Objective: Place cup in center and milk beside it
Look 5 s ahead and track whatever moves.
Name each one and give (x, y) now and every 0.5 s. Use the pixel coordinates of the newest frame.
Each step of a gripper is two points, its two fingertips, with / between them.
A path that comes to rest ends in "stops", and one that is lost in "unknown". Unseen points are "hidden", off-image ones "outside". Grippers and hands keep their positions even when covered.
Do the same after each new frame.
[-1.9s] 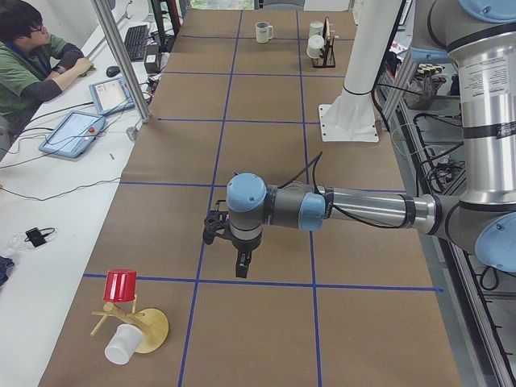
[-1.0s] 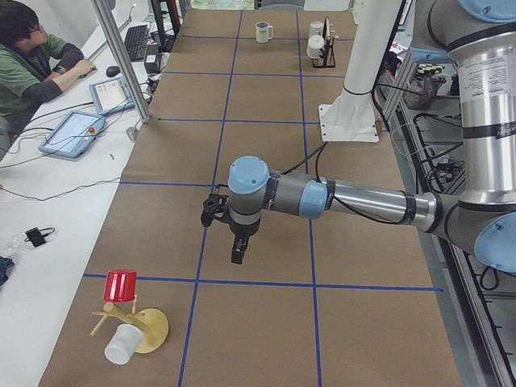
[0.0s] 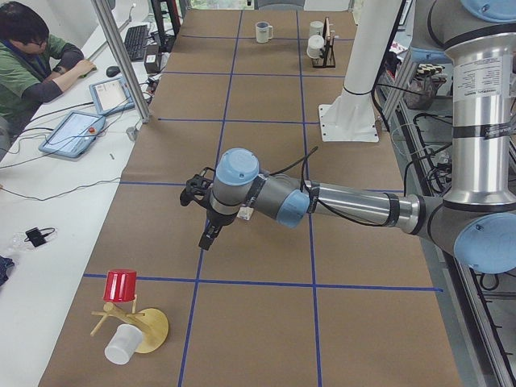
white mug: (264, 32) (264, 32) (264, 32) (264, 32) (262, 34) (249, 47) (243, 64) (253, 91) (261, 110) stops
right gripper: outside (260, 23)/(260, 20) (260, 23)/(260, 21) (262, 25)/(262, 22) (261, 28)/(261, 25) (248, 40)/(248, 37) (241, 56)/(241, 52) (252, 83)/(252, 79) (259, 100)/(259, 97) (256, 99)/(256, 96) (253, 98)/(253, 95)

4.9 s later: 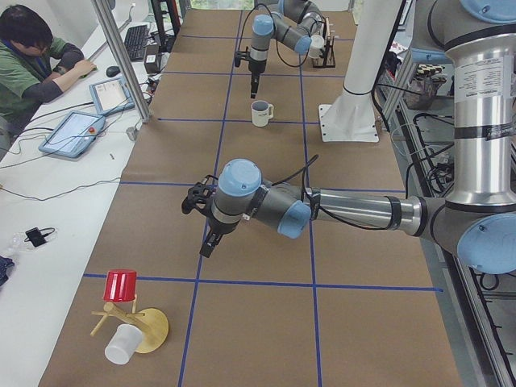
blue and white milk carton: (243, 198) (243, 198) (243, 198) (243, 198) (243, 198) (243, 198) (243, 198) (245, 180) (247, 154) (250, 128) (252, 119)
left gripper: (204, 256)/(206, 252) (207, 247)/(209, 242) (210, 237)/(212, 232) (218, 216)/(220, 211) (229, 190)/(231, 185) (234, 188)/(236, 182) (239, 185)/(240, 179) (243, 166)/(244, 160) (246, 140)/(247, 135) (250, 114)/(251, 109) (252, 105)/(253, 100)

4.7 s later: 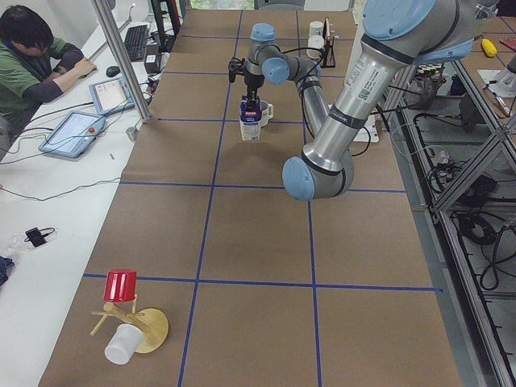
left gripper: (251, 106)/(252, 101) (253, 105)/(254, 100) (255, 104)/(256, 99) (253, 104)/(254, 99) (247, 104)/(249, 100) (229, 119)/(231, 114) (222, 168)/(223, 163) (232, 242)/(233, 237) (240, 292)/(241, 287) stops

